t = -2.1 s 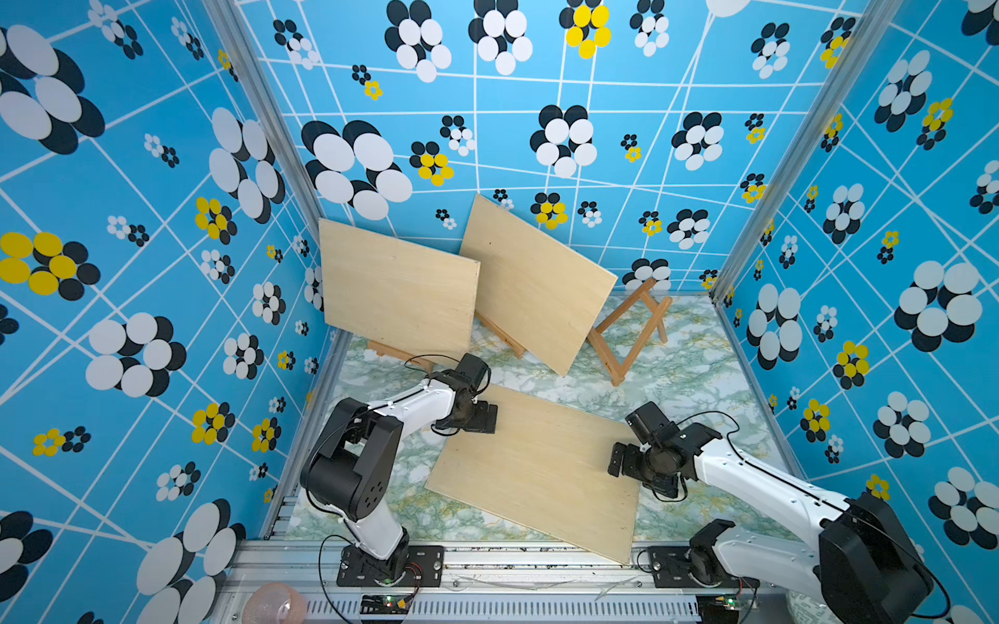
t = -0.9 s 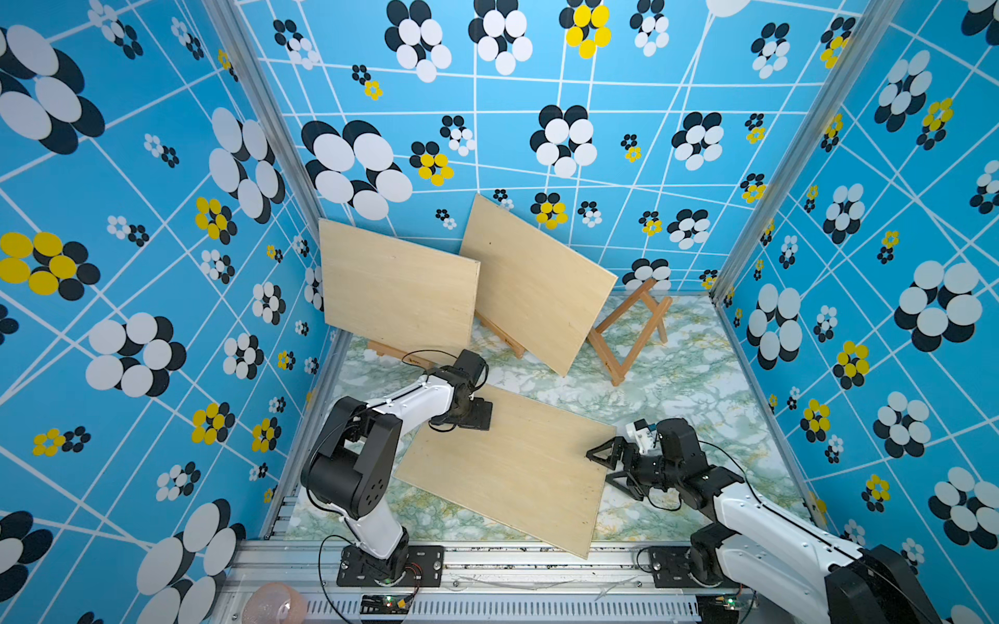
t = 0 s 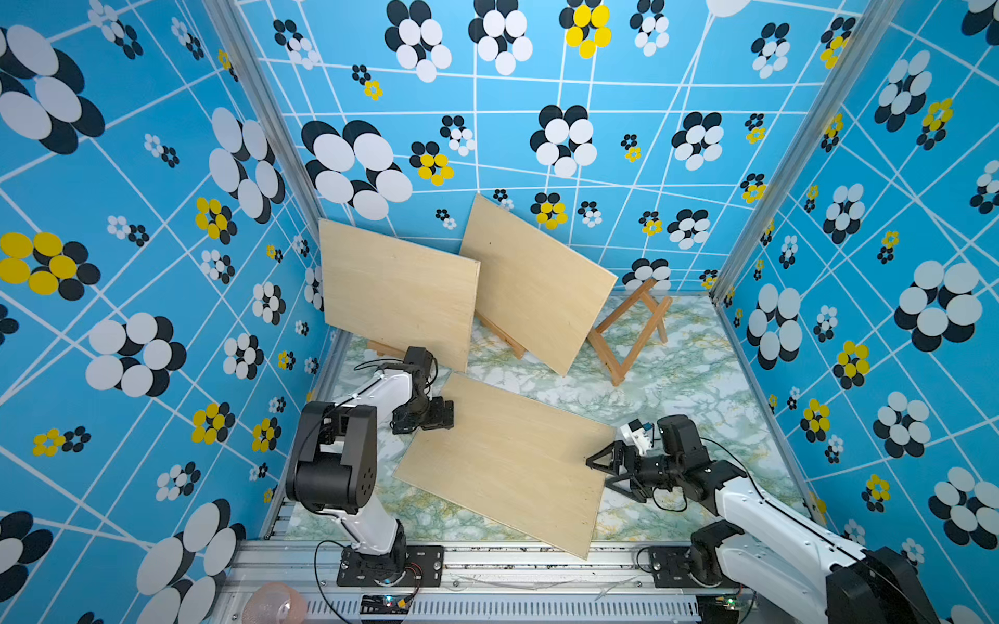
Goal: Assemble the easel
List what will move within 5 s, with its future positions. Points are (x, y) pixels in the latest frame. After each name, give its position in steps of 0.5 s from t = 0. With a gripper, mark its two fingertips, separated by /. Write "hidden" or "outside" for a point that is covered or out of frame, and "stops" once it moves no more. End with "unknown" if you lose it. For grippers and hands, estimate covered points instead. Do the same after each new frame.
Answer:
light plywood board: (512, 451) (516, 453) (525, 455) (531, 456) (533, 456) (534, 456) (534, 455) (535, 453) (535, 451) (536, 447) (538, 442)
robot's left gripper: (413, 431)/(450, 427) (425, 431)/(460, 430) (435, 435)/(469, 434) stops
robot's right gripper: (587, 462)/(606, 483) (591, 467)/(612, 489) (597, 466)/(621, 488) (600, 452)/(617, 471) (609, 476)/(639, 501) (601, 466)/(626, 492) (604, 464)/(625, 490) (606, 460)/(626, 487) (609, 456)/(628, 482) (613, 448)/(630, 474) (616, 440)/(632, 465)

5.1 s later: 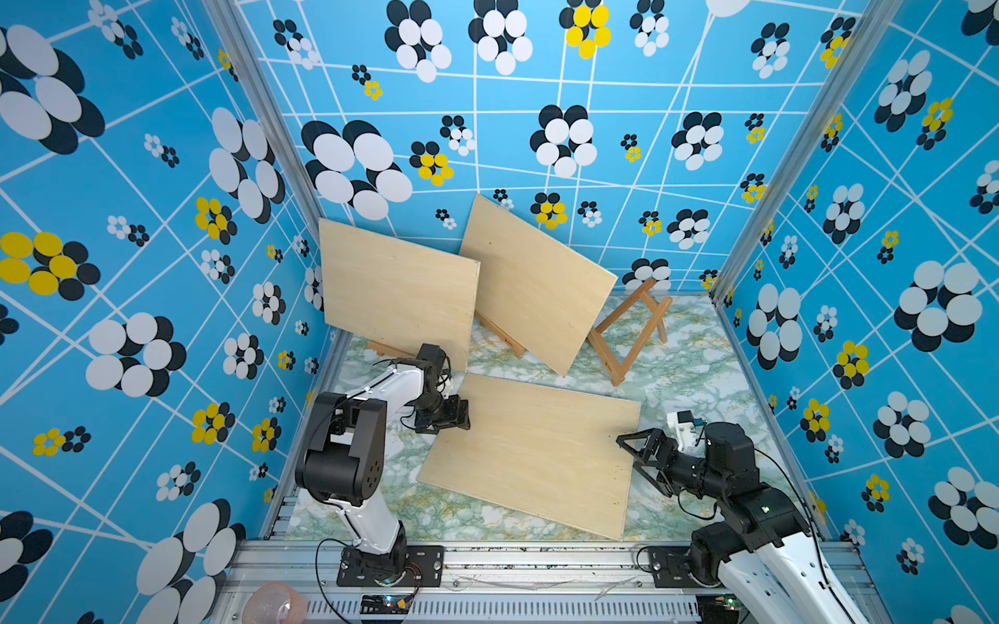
light plywood board: (539, 441) (537, 435) (537, 429) (556, 436) (575, 443) (587, 448) (584, 448) (573, 448) (564, 449) stops
robot's left gripper: (443, 436)/(472, 431) (443, 434)/(472, 428) (445, 431)/(472, 424) (475, 431)/(499, 423) (485, 437)/(506, 427) (484, 440)/(512, 436) (485, 440)/(516, 439) (479, 440)/(511, 440) (468, 462)/(501, 456) (469, 468)/(501, 457) (469, 461)/(500, 449)
robot's right gripper: (617, 440)/(632, 464) (619, 426)/(631, 450) (622, 412)/(631, 433) (616, 415)/(612, 428) (621, 437)/(654, 460) (666, 426)/(705, 446) (642, 431)/(680, 444) (628, 425)/(662, 442) (617, 404)/(644, 422) stops

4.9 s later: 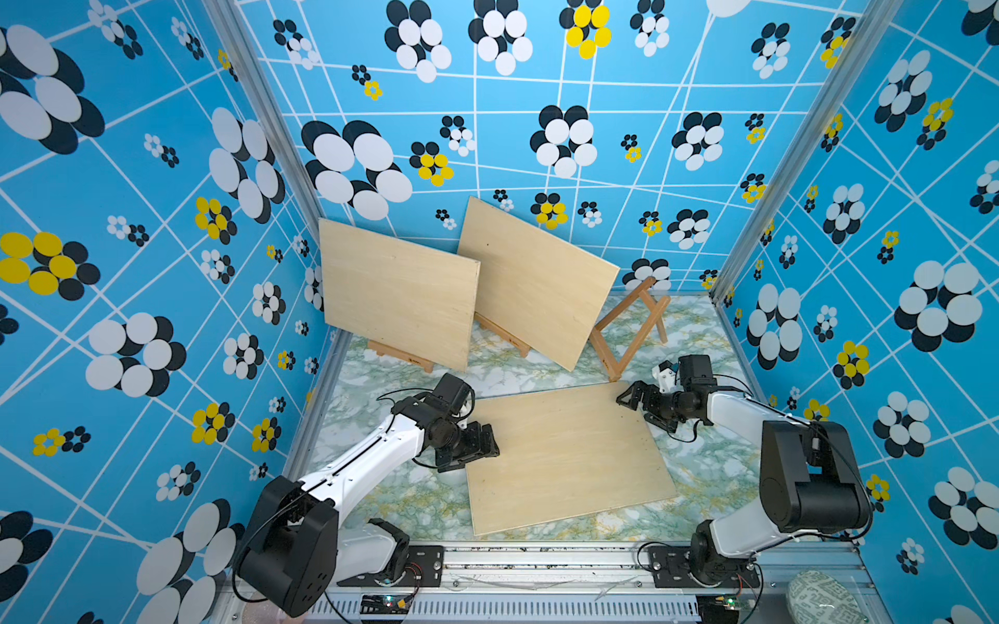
light plywood board: (564, 449) (565, 446) (567, 445) (570, 437) (575, 420) (578, 409) (582, 406) (577, 409) (564, 414) (550, 422) (549, 425)
robot's left gripper: (469, 463)/(500, 452) (469, 459)/(501, 447) (473, 461)/(506, 450) (478, 439)/(511, 430) (496, 389)/(525, 383) (507, 360)/(532, 358) (515, 349)/(537, 349) (535, 382)/(555, 380) (508, 392)/(530, 386) (488, 413)/(508, 406) (483, 419)/(496, 414)
robot's right gripper: (615, 402)/(641, 419) (616, 402)/(641, 419) (616, 401)/(641, 418) (616, 402)/(641, 418) (616, 404)/(640, 423) (613, 408)/(633, 431) (610, 409)/(629, 434) (605, 418)/(624, 443) (604, 426)/(624, 451) stops

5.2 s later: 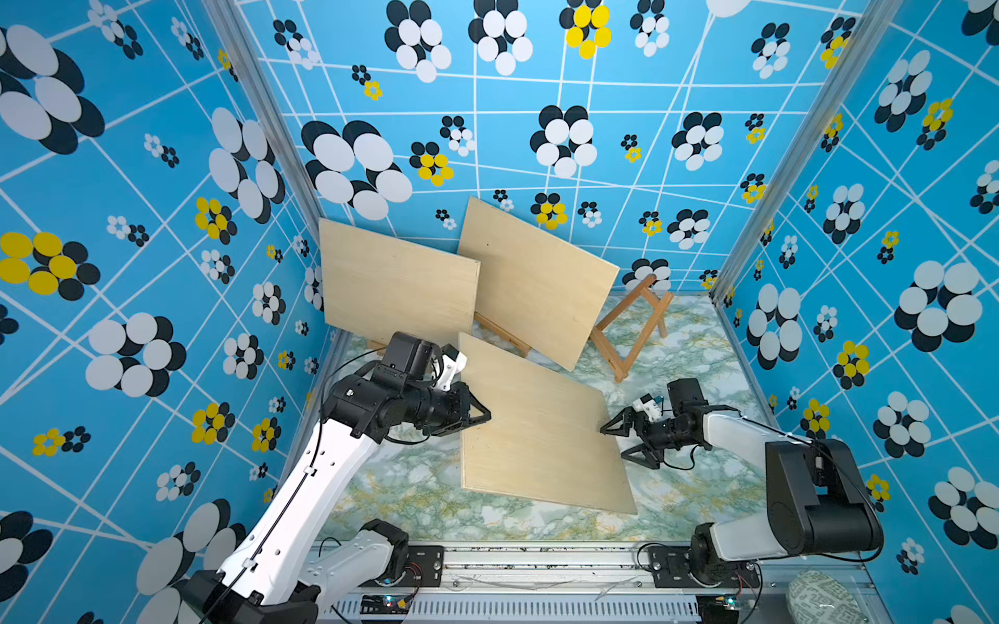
light plywood board: (549, 426) (551, 434) (552, 435) (562, 439) (569, 438) (558, 414) (549, 399) (547, 398) (546, 394) stops
robot's left gripper: (485, 418)/(491, 416) (487, 427)/(491, 426) (487, 429)/(491, 428) (501, 438)/(503, 437) (509, 429)/(512, 429) (492, 413)/(494, 415) (487, 409)/(490, 411) (483, 407)/(485, 410) (484, 394)/(486, 398) (489, 376)/(491, 380) (487, 376)/(489, 381)
robot's right gripper: (601, 431)/(621, 456) (611, 434)/(635, 457) (633, 405)/(656, 425) (639, 430)/(653, 459) (635, 451)/(652, 485) (640, 415)/(668, 424) (635, 392)/(656, 368) (621, 377)/(619, 330) (589, 380)/(576, 337) (587, 386)/(576, 356) (583, 374)/(581, 370)

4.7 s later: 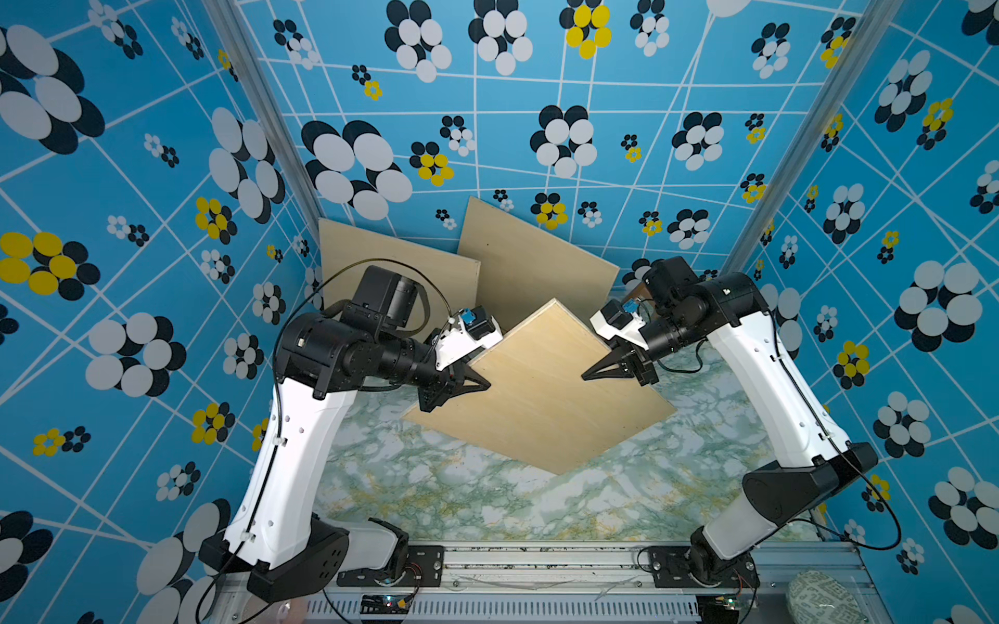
light plywood board: (546, 392) (549, 385) (550, 397) (551, 409) (550, 409) (549, 406) (535, 401) (536, 401) (542, 400) (565, 402) (589, 404)
robot's left gripper: (488, 379)/(489, 384) (470, 330)/(489, 365) (411, 322)/(444, 338) (409, 323)/(439, 345) (422, 331)/(449, 355) (476, 326)/(499, 360) (481, 326)/(501, 354) (482, 324)/(501, 350) stops
robot's right gripper: (584, 376)/(582, 373) (587, 373)/(586, 370) (601, 391)/(600, 387) (600, 410)/(600, 406) (601, 409)/(601, 405) (596, 410)/(597, 406) (591, 422)/(593, 414) (588, 421)/(590, 409) (582, 402)/(583, 388) (591, 404)/(591, 400) (631, 410)/(633, 407)

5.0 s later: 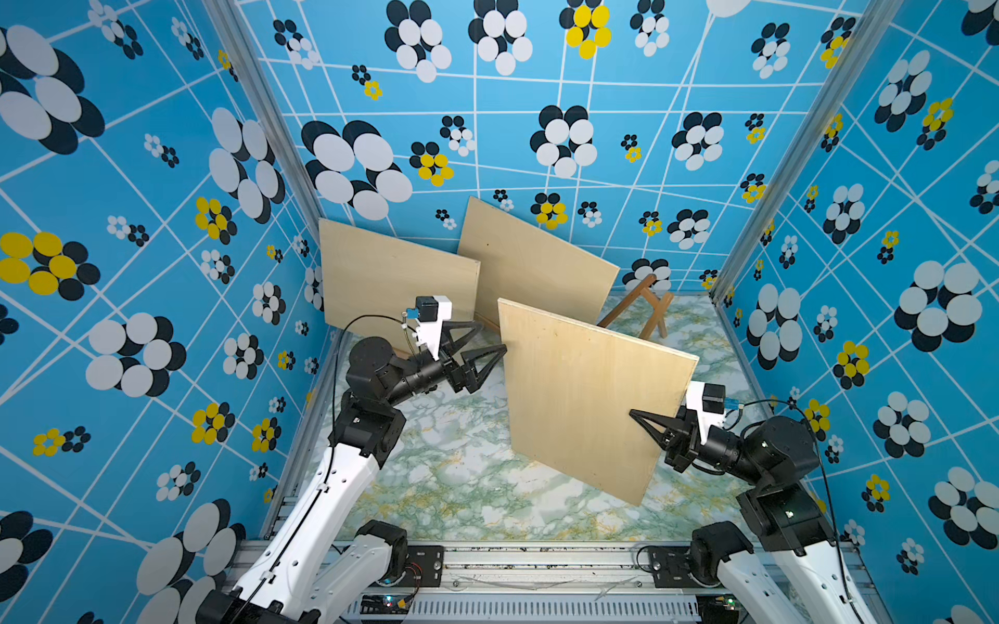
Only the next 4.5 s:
light plywood board: (589, 404) (632, 403) (670, 390) (678, 375) (679, 364) (679, 359) (679, 357) (682, 352) (688, 338) (692, 325)
robot's left gripper: (483, 325)/(505, 347) (467, 323)/(491, 342) (462, 334)/(485, 350) (532, 409)/(553, 416) (584, 454)/(603, 446) (614, 455)/(627, 442) (630, 453)/(642, 440) (637, 451)/(649, 438) (636, 440)/(647, 427) (636, 422)/(648, 409)
robot's right gripper: (631, 410)/(633, 407) (669, 410)/(671, 407) (702, 398)/(705, 397) (704, 377)/(707, 376) (702, 362)/(705, 362) (701, 357)/(704, 357) (703, 357)/(706, 357) (706, 358)/(710, 359) (706, 352)/(709, 352) (712, 335)/(716, 336)

